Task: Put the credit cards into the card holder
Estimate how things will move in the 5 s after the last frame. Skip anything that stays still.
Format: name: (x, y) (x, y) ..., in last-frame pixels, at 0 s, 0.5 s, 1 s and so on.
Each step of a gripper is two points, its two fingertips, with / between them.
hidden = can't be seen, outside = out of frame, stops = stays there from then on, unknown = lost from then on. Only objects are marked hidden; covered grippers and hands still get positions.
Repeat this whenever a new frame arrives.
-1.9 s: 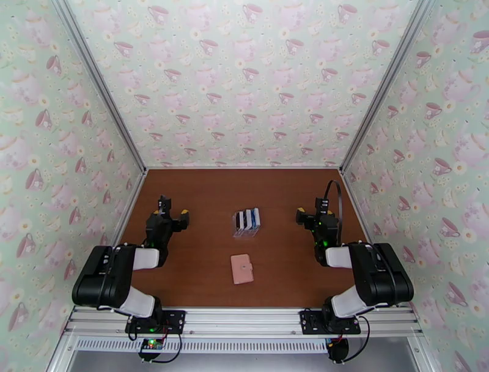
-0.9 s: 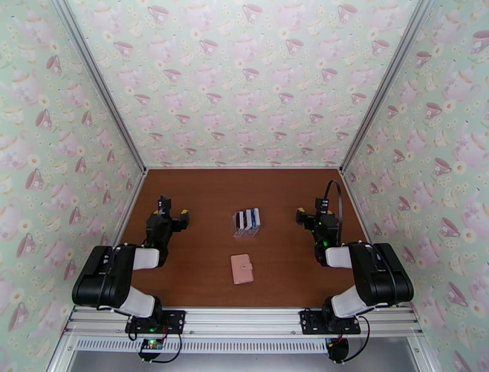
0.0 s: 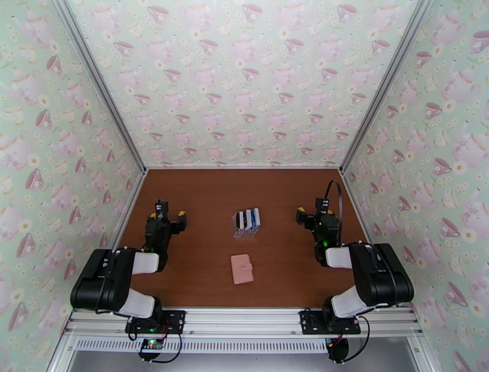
left gripper: (153, 214)/(183, 212) (161, 211)/(192, 212) (188, 212)/(216, 219) (200, 227)/(226, 234) (205, 244)/(226, 251) (209, 258)/(226, 265) (211, 264)/(221, 269) (213, 267)/(219, 271) (214, 268)/(220, 272) stops
right gripper: (300, 208)/(330, 211) (307, 201)/(338, 208) (313, 196)/(342, 206) (281, 213)/(316, 217) (258, 232)/(289, 229) (238, 250)/(267, 244) (227, 260)/(252, 256) (225, 264)/(246, 262) (225, 265)/(242, 264) (225, 267)/(238, 266) (225, 269)/(235, 268)

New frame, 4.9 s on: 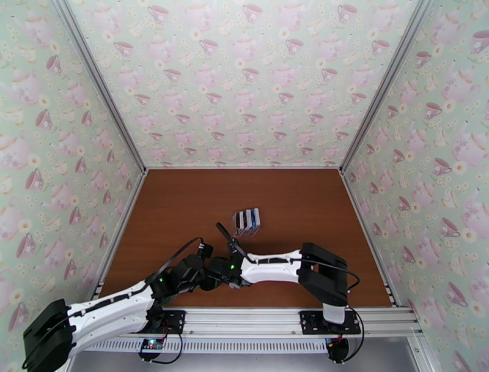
left gripper: (216, 269)/(221, 272) (216, 269)/(221, 272) (216, 269)/(221, 272) (216, 269)/(221, 272) (217, 269)/(221, 272) (219, 269)/(223, 271) (222, 268)/(226, 270) (229, 262)/(233, 264) (232, 258)/(235, 260) (235, 255)/(238, 258) (235, 256)/(238, 258)
right gripper: (225, 269)/(235, 268) (225, 269)/(234, 268) (227, 268)/(233, 268) (228, 268)/(233, 268) (229, 268)/(233, 268) (230, 266)/(234, 266) (234, 263)/(238, 263) (240, 255)/(244, 255) (242, 254)/(246, 254) (247, 251)/(250, 251) (247, 250)/(251, 250)

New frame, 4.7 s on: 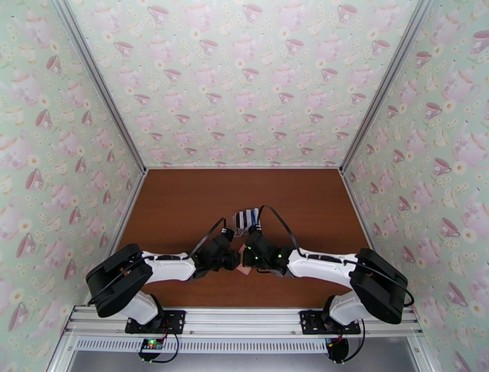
pink card holder: (248, 259) (247, 259) (246, 259) (245, 259) (244, 259) (244, 259) (241, 258) (237, 259) (238, 259) (243, 258) (246, 255)
left gripper: (237, 254)/(240, 256) (234, 257)/(237, 259) (231, 259)/(234, 261) (229, 261)/(232, 263) (228, 263)/(231, 265) (227, 262)/(230, 264) (224, 257)/(227, 259) (224, 254)/(227, 257) (228, 253)/(231, 256) (232, 252)/(235, 254) (235, 249)/(238, 252)
right gripper: (249, 250)/(253, 250) (246, 251)/(250, 251) (244, 252)/(247, 252) (240, 251)/(243, 251) (235, 250)/(239, 250) (235, 250)/(239, 250) (236, 250)/(240, 250) (233, 249)/(237, 249) (233, 249)/(237, 249) (239, 248)/(242, 248) (245, 247)/(248, 247)

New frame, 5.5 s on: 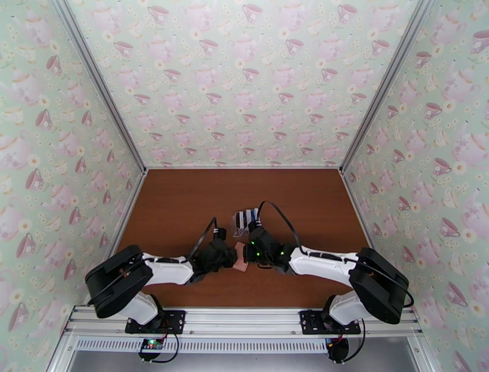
pink card holder: (242, 257) (233, 262) (234, 261) (235, 261) (235, 262) (235, 260) stops
left gripper: (233, 252)/(236, 254) (225, 259)/(228, 262) (226, 256)/(229, 259) (225, 256)/(228, 259) (224, 256)/(227, 259) (226, 254)/(229, 256) (228, 252)/(231, 254) (228, 250)/(232, 252) (225, 250)/(228, 252) (222, 254)/(225, 256) (222, 255)/(225, 257)
right gripper: (248, 247)/(251, 247) (241, 248)/(244, 248) (246, 248)/(249, 248) (254, 258)/(256, 256) (254, 259)/(257, 258) (253, 256)/(255, 255) (251, 253)/(253, 251) (248, 250)/(250, 248) (241, 246)/(243, 243) (236, 249)/(237, 246) (236, 252)/(237, 249)

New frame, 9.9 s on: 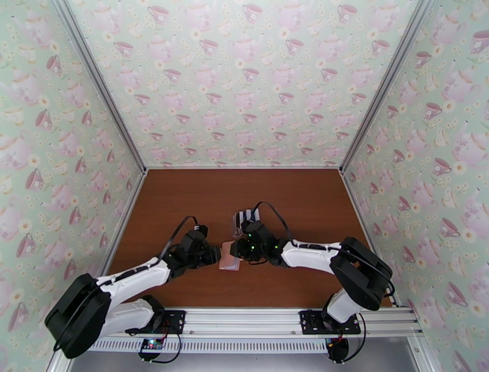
pink card holder: (231, 256) (230, 256) (228, 256) (225, 256) (222, 256) (219, 255) (218, 254) (215, 254) (215, 254) (219, 253) (223, 252)
left gripper: (219, 248)/(222, 250) (210, 246)/(212, 249) (202, 246)/(204, 250) (199, 246)/(202, 249) (199, 246)/(202, 249) (197, 246)/(200, 249) (198, 250)/(200, 253) (197, 253)/(199, 256) (197, 255)/(199, 258) (199, 249)/(202, 252) (206, 246)/(208, 249)
right gripper: (230, 250)/(231, 246) (221, 247)/(222, 243) (213, 245)/(215, 240) (208, 247)/(209, 243) (205, 246)/(206, 242) (201, 246)/(202, 239) (199, 245)/(201, 238) (199, 245)/(201, 239) (209, 252)/(211, 247) (212, 253)/(214, 249) (216, 251)/(218, 247)

